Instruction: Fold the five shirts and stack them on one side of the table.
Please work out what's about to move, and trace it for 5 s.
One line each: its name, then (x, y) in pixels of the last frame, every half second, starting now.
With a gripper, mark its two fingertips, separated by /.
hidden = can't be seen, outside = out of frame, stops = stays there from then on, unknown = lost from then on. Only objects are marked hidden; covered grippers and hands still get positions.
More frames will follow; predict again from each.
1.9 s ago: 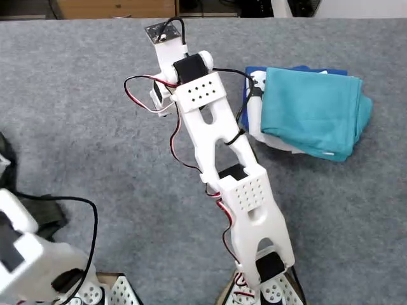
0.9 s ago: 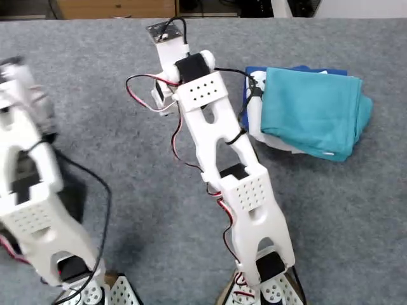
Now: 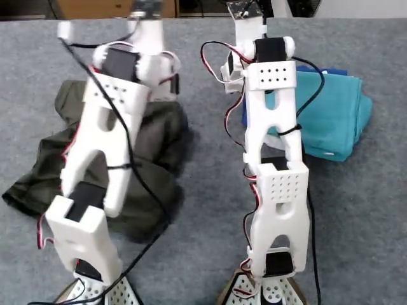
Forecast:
dark olive green T-shirt: (108, 159) (107, 160) (107, 160) (107, 160) (107, 160) (102, 155) (86, 146) (67, 137) (58, 138) stops
left gripper: (169, 109)/(149, 108) (127, 122)/(107, 121) (115, 152)/(95, 152) (95, 177)/(77, 178) (113, 180)/(104, 180) (105, 176)/(100, 177) (63, 161)/(59, 163) (15, 144)/(11, 147) outside outside outside
right gripper: (237, 97)/(247, 95) (226, 108)/(237, 103) (207, 119)/(220, 112) (192, 127)/(206, 119) (198, 125)/(209, 119) (203, 121)/(213, 116) (189, 131)/(196, 123) (170, 145)/(174, 133) (116, 169)/(123, 154) (98, 165)/(110, 152) (98, 157)/(111, 145)

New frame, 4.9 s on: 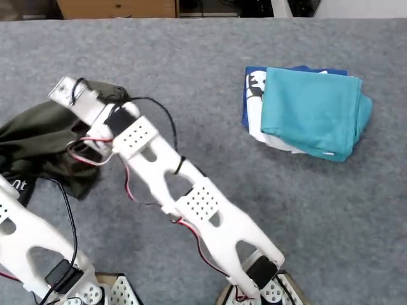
dark olive green T-shirt: (57, 139) (57, 139) (57, 139) (66, 137) (98, 125) (106, 120) (107, 119) (104, 120) (101, 121) stops
left gripper: outside outside outside outside (33, 129)/(29, 132) (41, 123)/(36, 127) (40, 122)/(35, 125) (34, 123)/(29, 127) (29, 125)/(24, 128) (29, 128)/(24, 131) (29, 133)/(24, 137)
right gripper: (98, 158)/(111, 145) (99, 157)/(112, 144) (105, 158)/(112, 151) (127, 144)/(132, 139) (175, 115)/(179, 111) (189, 102)/(199, 93) (184, 109)/(194, 97) (164, 136)/(171, 121) (141, 152)/(147, 136) (122, 146)/(128, 133) (116, 140)/(120, 133)

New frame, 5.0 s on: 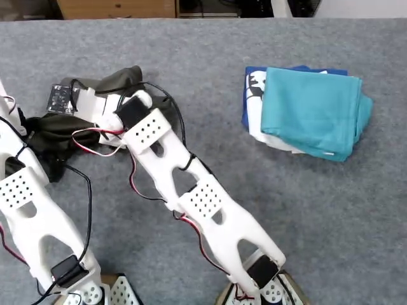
right gripper: (116, 140)/(120, 133) (126, 130)/(130, 119) (148, 146)/(155, 131) (148, 152)/(159, 141) (150, 156)/(163, 148) (155, 155)/(166, 148) (156, 151)/(166, 144) (151, 145)/(164, 138) (148, 149)/(162, 141) (149, 154)/(161, 146) (151, 154)/(162, 147)

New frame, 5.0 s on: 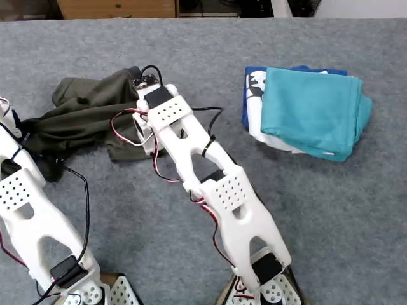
dark olive green T-shirt: (97, 122) (97, 122) (97, 122) (97, 122) (87, 125) (81, 125) (91, 124) (101, 125) (100, 125) (97, 121) (95, 120)
left gripper: (25, 136)/(20, 139) (25, 136)/(20, 139) (25, 136)/(20, 139) (25, 136)/(20, 139) outside (10, 165)/(0, 170) (44, 164)/(32, 167) (88, 162)/(75, 164) (79, 163)/(74, 164) (33, 126)/(28, 128) (37, 120)/(23, 127)
right gripper: (151, 154)/(162, 147) (159, 150)/(165, 146) (163, 148)/(168, 145) (164, 148)/(168, 144) (166, 138)/(170, 135) (173, 124)/(178, 120) (200, 106)/(205, 104) (224, 93)/(230, 91) (219, 93)/(225, 91) (211, 95)/(217, 93) (204, 98)/(209, 96)

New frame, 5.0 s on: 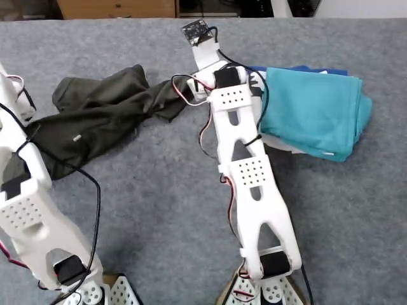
dark olive green T-shirt: (95, 119) (95, 119) (95, 120) (95, 120) (95, 121) (95, 121) (95, 121) (95, 121) (95, 121) (94, 118) (110, 103)
left gripper: (37, 119)/(22, 127) (54, 135)/(35, 136) (62, 146)/(41, 144) (60, 153)/(41, 150) (58, 160)/(40, 156) (56, 162)/(41, 157) (53, 162)/(41, 158) (49, 159)/(42, 156) (43, 153)/(39, 151) (35, 136)/(30, 133) (17, 127)/(11, 126)
right gripper: (203, 98)/(209, 96) (203, 99)/(209, 97) (203, 100)/(209, 97) (203, 100)/(209, 97) (203, 100)/(209, 97) (203, 100)/(209, 97) (203, 100)/(209, 97) (203, 100)/(209, 97) (203, 100)/(209, 97) (202, 88)/(207, 85) (223, 47)/(229, 45)

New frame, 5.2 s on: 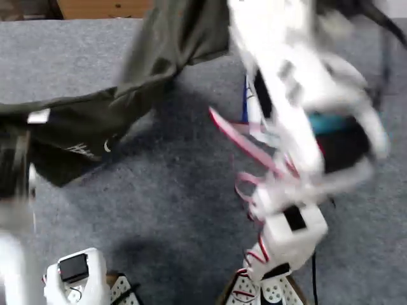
dark olive green T-shirt: (118, 97) (191, 159) (151, 136) (111, 113) (119, 124) (126, 135) (132, 144) stops
left gripper: (10, 127)/(3, 127) (3, 181)/(0, 184) (4, 127)/(0, 130) (4, 73)/(0, 75) (18, 109)/(14, 110) (32, 146)/(27, 145) (45, 176)/(40, 175) (54, 183)/(49, 181) (48, 185)/(43, 182) (42, 186)/(37, 184) (37, 187)/(32, 185)
right gripper: (234, 32)/(240, 29) (293, 76)/(300, 71) (239, 79)/(246, 75) (186, 81)/(191, 78) (192, 95)/(198, 92) (199, 109)/(205, 105) (205, 122)/(210, 119) (207, 137)/(212, 133) (214, 139)/(219, 135) (221, 140)/(226, 136) (226, 141)/(231, 137)

